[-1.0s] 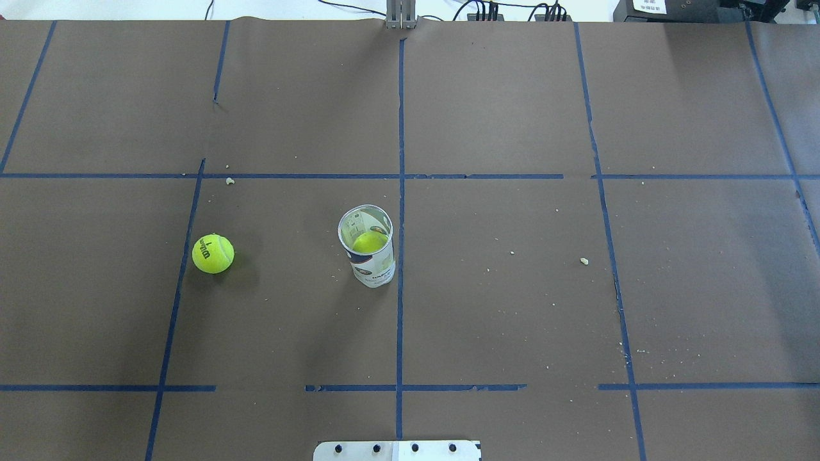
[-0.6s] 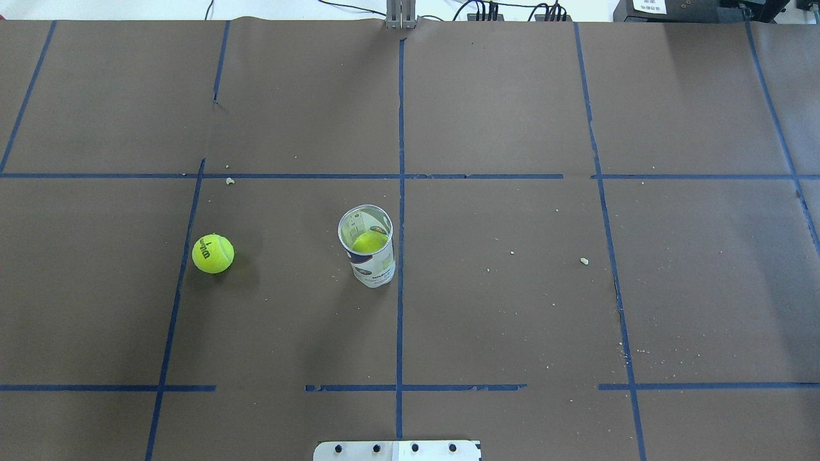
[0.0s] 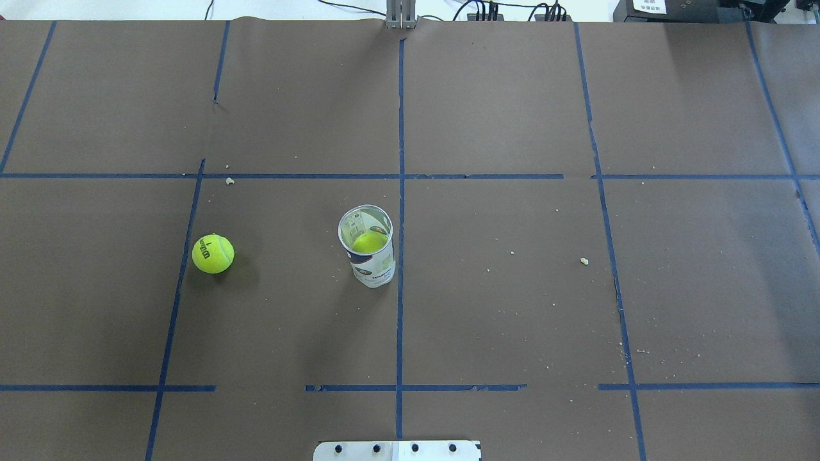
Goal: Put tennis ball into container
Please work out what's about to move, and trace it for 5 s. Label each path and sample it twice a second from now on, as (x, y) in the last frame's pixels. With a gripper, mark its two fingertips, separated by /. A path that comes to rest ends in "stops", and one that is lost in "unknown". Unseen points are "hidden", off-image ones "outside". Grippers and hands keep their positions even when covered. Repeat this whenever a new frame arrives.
yellow tennis ball: (213, 254) (213, 254) (213, 254) (213, 254) (213, 254) (213, 254) (213, 254) (214, 254) (217, 245) (223, 213) (234, 183)
robot's left gripper: outside outside outside (80, 178)/(131, 173) (156, 211)/(204, 203) (180, 234)/(228, 227) (191, 249)/(238, 244) (196, 260)/(242, 255) (203, 262)/(236, 258) (201, 232)/(238, 227) (219, 193)/(260, 185)

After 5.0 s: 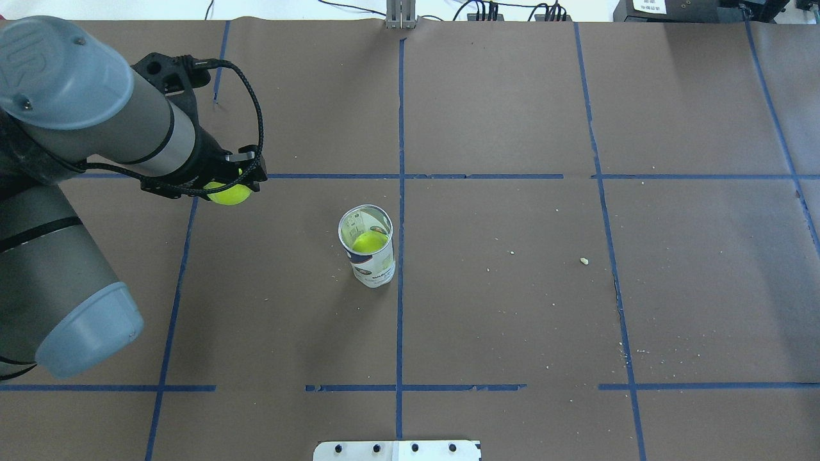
yellow tennis ball: (228, 183) (308, 187) (355, 209) (368, 224) (365, 234) stops
robot's left gripper: (216, 194)/(257, 186) (288, 200)/(329, 186) (344, 226)/(384, 211) (347, 234)/(391, 218) (330, 236)/(391, 216) (246, 191)/(309, 184) (92, 106)/(152, 115) outside outside outside outside

